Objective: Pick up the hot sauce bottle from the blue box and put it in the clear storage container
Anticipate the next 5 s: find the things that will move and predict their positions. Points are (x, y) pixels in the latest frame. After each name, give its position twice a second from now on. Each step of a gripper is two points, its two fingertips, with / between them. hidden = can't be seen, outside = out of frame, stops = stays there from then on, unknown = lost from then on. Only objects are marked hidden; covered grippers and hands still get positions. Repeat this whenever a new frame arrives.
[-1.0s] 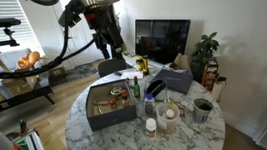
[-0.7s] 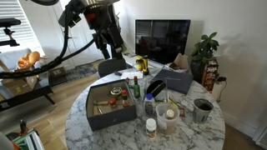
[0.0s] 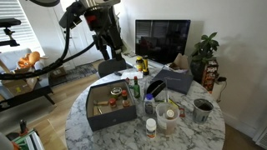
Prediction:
red-capped hot sauce bottle: (126, 100) (126, 100) (126, 100) (126, 100) (126, 100) (125, 100) (124, 97) (123, 85) (132, 73) (147, 69) (155, 72)
gripper: (121, 60)/(109, 60) (116, 82)/(105, 79) (112, 87)/(99, 84) (124, 90)/(112, 87) (130, 97)/(119, 93) (128, 99)/(124, 97) (127, 97)/(123, 96) (125, 79)/(121, 78) (127, 70)/(123, 69) (150, 60)/(146, 61) (154, 62)/(150, 62)

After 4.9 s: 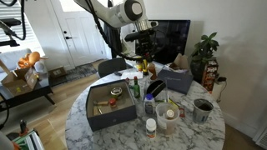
red-capped hot sauce bottle: (151, 68) (164, 81) (166, 82) (163, 78) (161, 82) (158, 85) (166, 90) (162, 93) (158, 94) stops
clear rectangular storage container: (155, 98) (155, 98) (155, 98) (155, 98) (155, 98) (156, 98) (160, 98) stops
blue-capped plastic bottle: (149, 104) (149, 104) (149, 104) (149, 104) (149, 104) (150, 104) (153, 104) stops
black oval case: (156, 88) (156, 88) (156, 88) (156, 88) (156, 88) (157, 88) (162, 89) stops
gripper: (153, 61)/(149, 61) (167, 74)/(163, 74) (170, 74)/(165, 74) (165, 70)/(161, 70) (164, 75)/(160, 74) (159, 78)/(155, 77) (170, 86)/(166, 85) (165, 90)/(161, 88) (161, 90)/(157, 89) (159, 91)/(155, 89) (165, 81)/(154, 78)

